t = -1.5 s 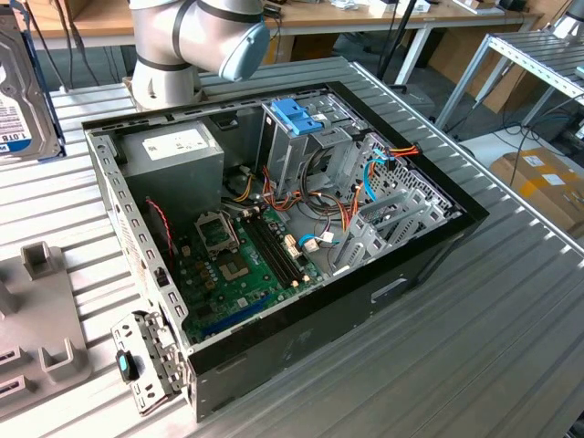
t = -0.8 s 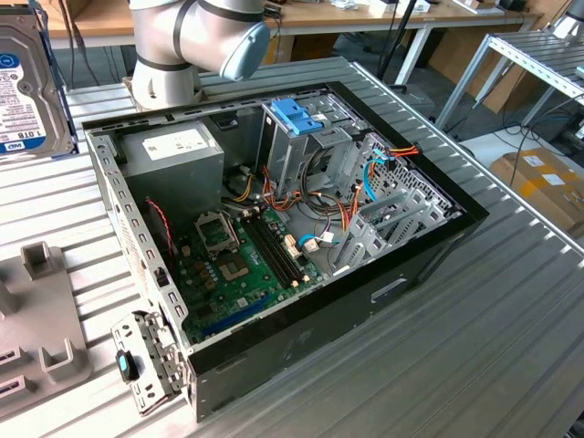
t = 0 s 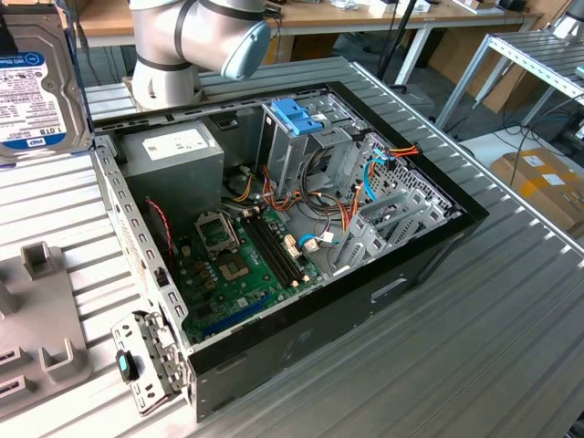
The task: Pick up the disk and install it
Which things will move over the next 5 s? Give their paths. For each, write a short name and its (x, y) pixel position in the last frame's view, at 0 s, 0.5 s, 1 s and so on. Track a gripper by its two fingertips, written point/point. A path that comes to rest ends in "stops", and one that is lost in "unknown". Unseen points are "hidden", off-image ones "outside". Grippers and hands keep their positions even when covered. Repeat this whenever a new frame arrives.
hard disk in blue caddy: (27, 86) (38, 85) (48, 83) (58, 82) (68, 81) (77, 80) (87, 78) (98, 76) (109, 75) (120, 74) (131, 72)
gripper: (1, 48)/(4, 63) (16, 46)/(20, 61) (29, 45)/(33, 60) (46, 43)/(51, 58) (59, 42)/(65, 56) (69, 41)/(75, 55) (81, 40)/(87, 54) (93, 39)/(99, 53) (105, 38)/(111, 51) (118, 37)/(126, 50) (129, 36)/(137, 49)

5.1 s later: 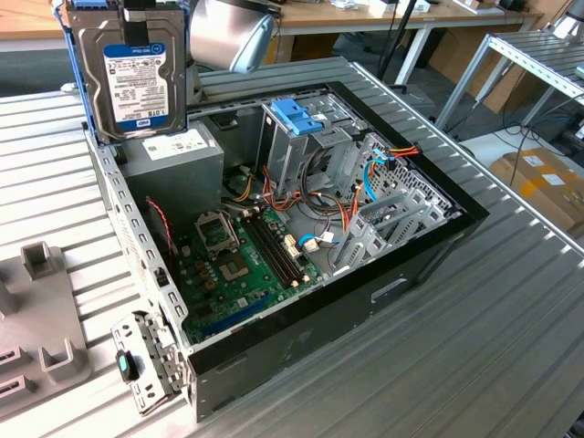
hard disk in blue caddy: (133, 72) (145, 71) (157, 70) (169, 68) (181, 67) (192, 65) (201, 65) (210, 64) (220, 63) (229, 62) (239, 61)
gripper: (131, 36)/(138, 49) (143, 35)/(150, 47) (153, 34)/(161, 46) (163, 33)/(172, 45) (178, 32)/(186, 44) (191, 31)/(199, 42) (200, 30)/(209, 41) (210, 29)/(219, 40) (221, 28)/(231, 39) (231, 27)/(240, 38) (242, 26)/(252, 37)

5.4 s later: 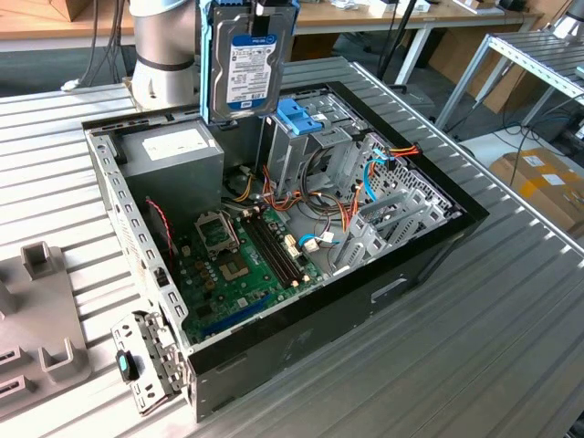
hard disk in blue caddy: (246, 60) (251, 60) (256, 60) (261, 59) (265, 59) (270, 58) (275, 58) (285, 56) (296, 55) (304, 54) (312, 53)
gripper: (249, 26)/(258, 36) (257, 25)/(267, 35) (263, 25)/(272, 35) (263, 25)/(273, 35) (263, 25)/(273, 35) (271, 24)/(281, 34) (276, 24)/(286, 34) (286, 23)/(296, 33) (299, 22)/(309, 31) (310, 21)/(321, 30) (324, 20)/(334, 29)

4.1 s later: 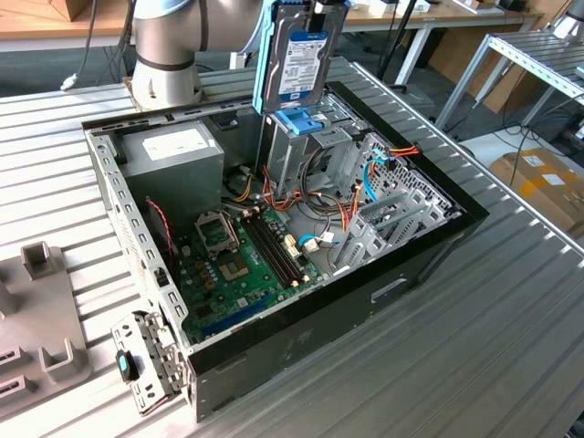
hard disk in blue caddy: (298, 55) (306, 54) (313, 53) (320, 52) (328, 51) (329, 47) (330, 43) (331, 40) (332, 41) (333, 41) (337, 44)
gripper: (302, 22)/(312, 31) (313, 21)/(323, 30) (326, 20)/(337, 29) (333, 19)/(344, 28) (333, 19)/(344, 28) (335, 15)/(346, 23) (337, 8)/(347, 17) (337, 6)/(348, 15) (338, 6)/(349, 15) (339, 7)/(350, 16) (341, 9)/(352, 18)

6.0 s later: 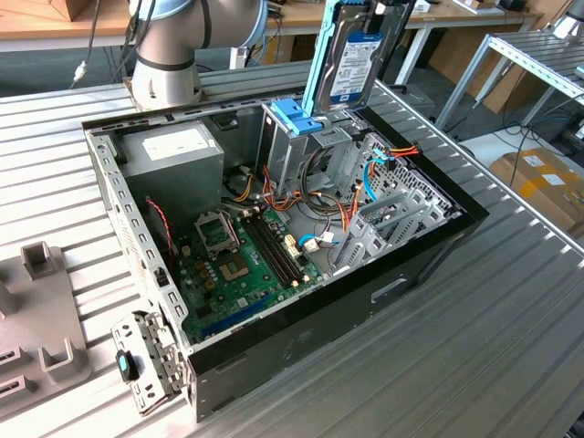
hard disk in blue caddy: (351, 57) (359, 62) (368, 70) (377, 79) (389, 88) (399, 97) (408, 105) (416, 112) (418, 114) (420, 117) (423, 119)
gripper: (356, 20)/(368, 30) (365, 27)/(377, 37) (375, 34)/(388, 44) (386, 43)/(400, 53) (399, 52)/(414, 63) (409, 60)/(425, 71) (419, 67)/(434, 79) (431, 76)/(447, 88) (436, 80)/(452, 92) stops

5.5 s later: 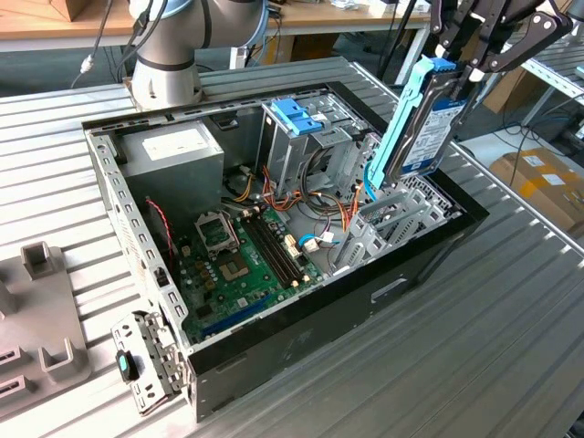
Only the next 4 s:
hard disk in blue caddy: (425, 121) (425, 125) (425, 130) (426, 135) (426, 137) (426, 140) (426, 142) (423, 146) (419, 152)
gripper: (441, 84)/(458, 96) (440, 86)/(457, 98) (441, 91)/(458, 103) (443, 98)/(460, 110) (443, 103)/(460, 115) (443, 103)/(460, 116) (443, 103)/(460, 116) (441, 107)/(458, 120) (436, 115)/(453, 128)

